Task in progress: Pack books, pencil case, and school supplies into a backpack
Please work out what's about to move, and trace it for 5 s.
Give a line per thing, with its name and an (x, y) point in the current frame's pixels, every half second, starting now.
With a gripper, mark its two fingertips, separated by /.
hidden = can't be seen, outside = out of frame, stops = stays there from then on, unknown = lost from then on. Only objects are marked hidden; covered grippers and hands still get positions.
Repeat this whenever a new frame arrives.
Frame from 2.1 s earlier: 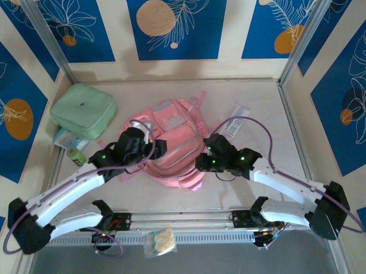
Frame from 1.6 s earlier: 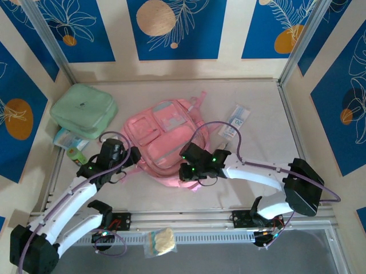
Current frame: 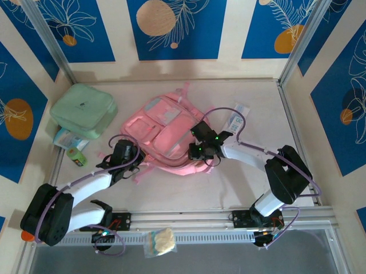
left gripper: (146, 156)/(144, 160) (146, 158)/(144, 162) (146, 159)/(144, 163) (146, 159)/(144, 163) (146, 159)/(144, 163) (149, 160)/(146, 164) (148, 161)/(146, 165) (150, 161)/(148, 165) (153, 159)/(151, 164) stops
right gripper: (190, 158)/(190, 154) (181, 165)/(180, 158) (155, 179)/(154, 171) (151, 175)/(150, 169) (147, 170)/(146, 167) (155, 165)/(154, 161) (163, 156)/(162, 152) (164, 162)/(163, 156) (163, 171)/(162, 164) (158, 172)/(157, 165) (152, 169)/(152, 163)

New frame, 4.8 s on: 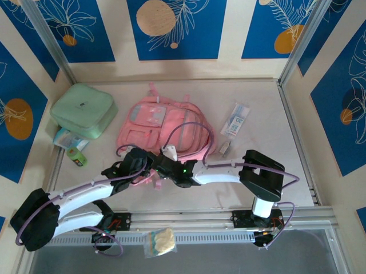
left gripper: (154, 159)/(152, 163) (153, 158)/(152, 163) (153, 157)/(151, 162) (153, 157)/(151, 161) (153, 157)/(151, 161) (153, 156)/(152, 161) (155, 155)/(153, 160) (155, 155)/(153, 159) (155, 155)/(154, 159) (153, 153)/(151, 158) (149, 151)/(147, 156)
right gripper: (152, 170)/(152, 163) (152, 169)/(152, 163) (152, 169)/(152, 162) (155, 169)/(155, 162) (159, 169)/(159, 163) (164, 169)/(163, 163) (155, 165)/(155, 159) (151, 161)/(151, 156) (153, 160)/(153, 156) (159, 161)/(159, 157) (168, 163)/(168, 159)

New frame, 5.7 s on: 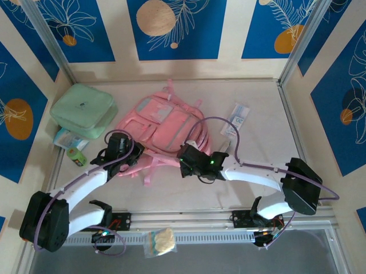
left gripper: (142, 148)/(141, 152) (144, 146)/(145, 153) (162, 155)/(162, 162) (164, 157)/(162, 162) (155, 151)/(153, 156) (145, 146)/(144, 150) (151, 151)/(149, 157) (156, 156)/(155, 163) (160, 160)/(158, 164) (151, 160)/(150, 164) (143, 152)/(141, 157)
right gripper: (181, 165)/(180, 161) (176, 166)/(176, 162) (176, 166)/(175, 162) (175, 167)/(174, 163) (172, 169)/(171, 165) (168, 171)/(168, 167) (164, 170)/(163, 166) (161, 169)/(160, 165) (166, 168)/(165, 164) (178, 164)/(178, 160) (173, 169)/(172, 165)

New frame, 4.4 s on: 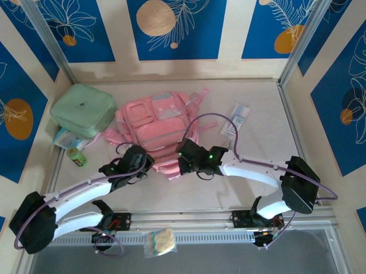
pink backpack: (158, 132) (160, 132) (161, 132) (162, 132) (161, 132) (159, 132) (156, 133) (153, 134) (153, 138) stops
left gripper: (153, 161)/(152, 165) (144, 154)/(143, 158) (140, 150)/(139, 155) (144, 152)/(144, 158) (151, 158)/(150, 162) (146, 161)/(145, 165) (137, 160)/(135, 164) (129, 160)/(128, 164) (127, 152)/(128, 158) (158, 152)/(158, 160) (155, 154)/(155, 161)
right gripper: (180, 163)/(179, 159) (174, 168)/(173, 164) (168, 169)/(167, 165) (164, 167)/(163, 163) (164, 168)/(164, 164) (172, 164)/(171, 160) (185, 154)/(184, 150) (191, 148)/(190, 144) (186, 142)/(186, 136) (184, 130)/(184, 126) (182, 131)/(182, 127)

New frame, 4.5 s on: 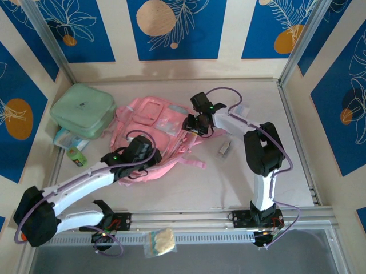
left gripper: (158, 152)/(158, 160) (155, 154)/(155, 161) (153, 157)/(152, 162) (145, 150)/(144, 155) (150, 147)/(151, 154) (164, 148)/(167, 155) (177, 146)/(178, 152) (183, 144)/(184, 150) (179, 146)/(179, 152) (180, 146)/(181, 152) (187, 144)/(187, 150)
right gripper: (184, 130)/(184, 126) (182, 131)/(182, 127) (181, 131)/(180, 128) (181, 135)/(180, 132) (181, 138)/(180, 135) (183, 138)/(181, 135) (186, 140)/(184, 136) (187, 141)/(185, 138) (184, 142)/(182, 138) stops

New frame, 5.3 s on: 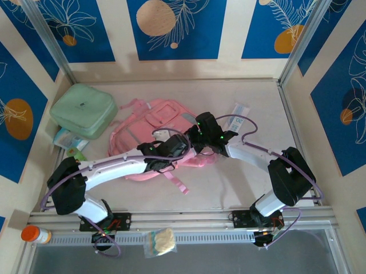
left gripper: (188, 144)/(188, 150) (191, 145)/(191, 150) (188, 143)/(187, 148) (177, 144)/(176, 150) (170, 151)/(169, 157) (171, 150)/(170, 155) (161, 150)/(161, 157) (169, 144)/(171, 151) (185, 138)/(185, 144) stops

